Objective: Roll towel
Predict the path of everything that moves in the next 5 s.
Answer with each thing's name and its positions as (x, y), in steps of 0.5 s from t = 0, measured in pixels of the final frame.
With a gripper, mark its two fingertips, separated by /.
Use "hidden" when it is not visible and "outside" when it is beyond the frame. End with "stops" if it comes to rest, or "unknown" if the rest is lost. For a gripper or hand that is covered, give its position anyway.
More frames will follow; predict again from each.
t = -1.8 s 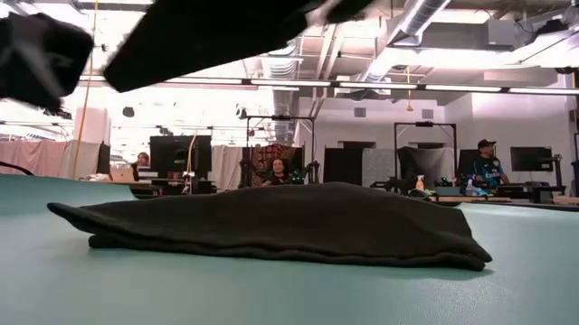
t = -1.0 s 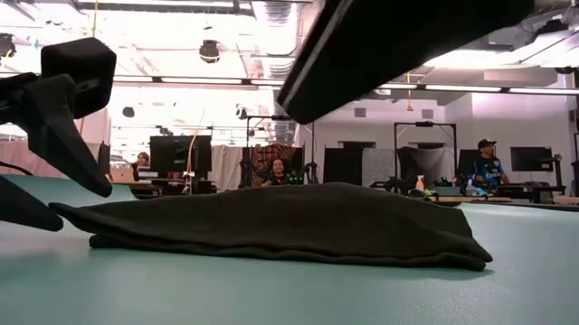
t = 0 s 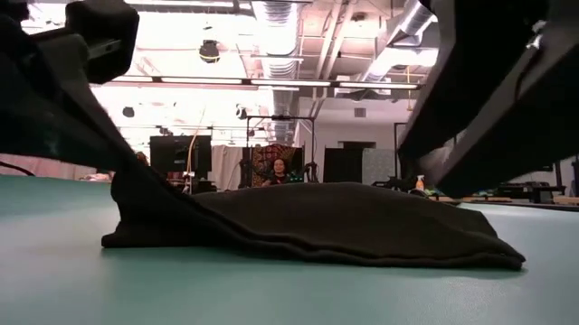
black towel: (299, 222) (279, 207) (268, 189) (261, 171) (255, 153) (250, 154) (248, 124) (271, 115) (297, 135) (314, 150) (312, 148)
left gripper: (138, 164)/(129, 172) (159, 116)/(152, 129) (176, 76)/(170, 91) (192, 42)/(186, 56) (207, 9)/(201, 21) (211, 2)/(206, 13) (215, 0)/(209, 3) (207, 13)/(204, 17) (220, 48)/(219, 51) (236, 83)/(235, 87) (250, 102)/(247, 107)
right gripper: (403, 158)/(445, 192) (443, 185)/(483, 228) (464, 200)/(493, 245) (471, 208)/(484, 249) (478, 215)/(476, 254) (445, 181)/(449, 208) (366, 34)/(372, 48) (336, 16)/(344, 21) (328, 39)/(335, 42) (320, 51)/(326, 52) (314, 47)/(320, 49)

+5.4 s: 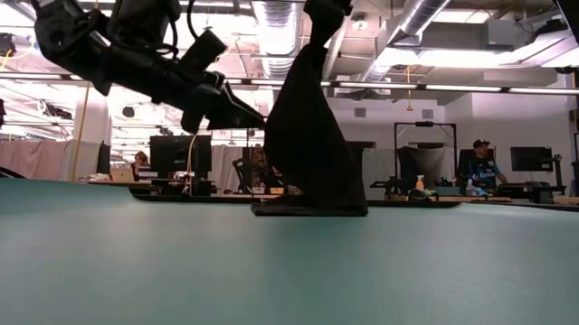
black towel: (312, 148) (312, 148) (312, 147) (305, 143) (277, 139) (287, 138) (296, 138) (302, 137) (293, 137) (294, 153) (295, 164)
left gripper: (268, 118)/(265, 126) (271, 122)/(268, 129) (271, 122)/(269, 128) (259, 98)/(257, 103) (247, 51)/(245, 56) (260, 54)/(258, 58) (273, 57)/(272, 60) (283, 59)/(281, 63) (279, 62)/(277, 67) (269, 96)/(267, 100) (261, 126)/(258, 129)
right gripper: (314, 47)/(320, 49) (312, 46)/(319, 48) (312, 47)/(319, 48) (314, 51)/(320, 53) (302, 59)/(308, 61) (308, 59)/(313, 61) (314, 59)/(319, 62) (318, 60)/(322, 64) (314, 67)/(318, 71) (316, 88)/(321, 92) (312, 104)/(317, 106)

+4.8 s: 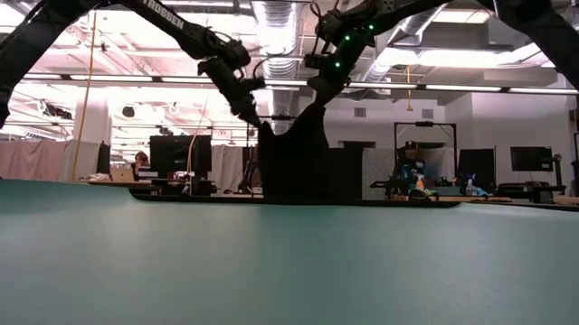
black towel: (295, 162) (284, 162) (264, 154) (258, 155) (257, 166) (257, 178) (248, 181) (238, 182) (232, 188) (230, 199) (227, 211)
left gripper: (261, 125)/(259, 127) (253, 121)/(250, 124) (231, 98)/(228, 103) (206, 92)/(203, 98) (184, 122)/(180, 130) (162, 152)/(158, 162) (150, 157)/(146, 167) (141, 155)/(137, 164) (132, 168)/(128, 177) (123, 189)/(119, 197) (114, 208)/(109, 213)
right gripper: (316, 103)/(320, 106) (305, 99)/(310, 102) (298, 93)/(304, 96) (305, 102)/(312, 106) (322, 119)/(329, 126) (339, 136)/(347, 146) (333, 149)/(340, 159) (321, 161)/(327, 171) (320, 174)/(325, 182) (322, 188)/(328, 195) (318, 202)/(326, 209)

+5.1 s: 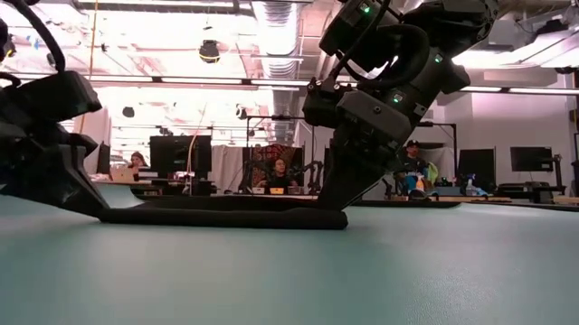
left gripper: (112, 212)/(107, 217) (143, 160)/(138, 166) (147, 171)/(142, 178) (157, 177)/(153, 184) (159, 178)/(154, 185) (156, 161)/(146, 170) (154, 137)/(136, 147) (145, 121)/(131, 131) (134, 112)/(134, 122) (140, 88)/(136, 110) (143, 88)/(134, 118)

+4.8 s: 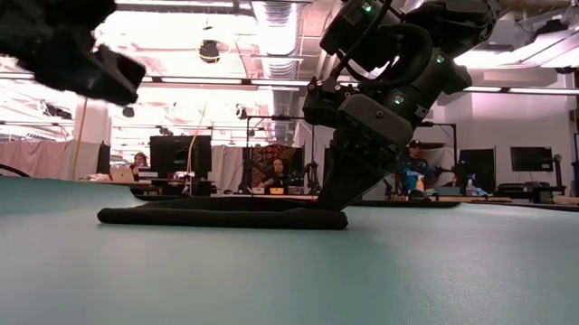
left gripper: (145, 70)/(136, 99) (139, 115)/(132, 147) (149, 146)/(147, 200) (152, 160)/(149, 210) (151, 162)/(152, 213) (150, 162)/(153, 213) (150, 162)/(153, 213) (150, 162)/(151, 213) (150, 162)/(151, 213) (147, 174)/(137, 215) (146, 179)/(128, 214)
right gripper: (318, 205)/(326, 211) (315, 205)/(323, 211) (315, 205)/(323, 211) (314, 205)/(322, 211) (315, 177)/(323, 183) (313, 170)/(323, 180) (310, 206)/(321, 225) (307, 206)/(314, 223) (315, 207)/(318, 220) (319, 207)/(323, 220) (310, 192)/(324, 205)

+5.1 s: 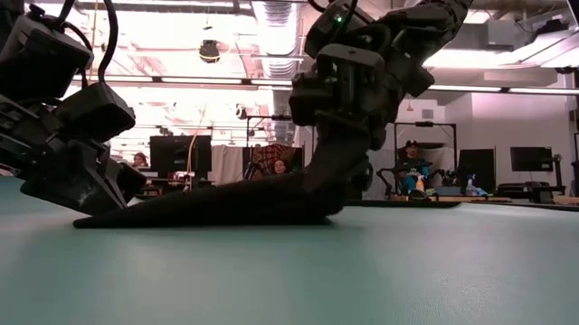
black towel: (226, 203) (226, 196) (240, 203) (233, 204) (226, 198) (223, 194) (231, 198) (243, 203) (250, 205) stops
left gripper: (146, 180)/(127, 213) (146, 181)/(120, 210) (145, 181)/(114, 214) (151, 154)/(121, 191) (142, 129)/(121, 196) (141, 121)/(138, 202) (148, 123)/(152, 203) (155, 133)/(159, 207) (158, 137)/(162, 209) stops
right gripper: (306, 187)/(324, 200) (298, 177)/(326, 188) (320, 201)/(338, 201) (320, 199)/(343, 197) (305, 182)/(332, 187) (295, 173)/(326, 183) (297, 178)/(327, 187) (302, 188)/(330, 192) (300, 181)/(321, 183) (294, 164)/(304, 164) (294, 183)/(303, 188)

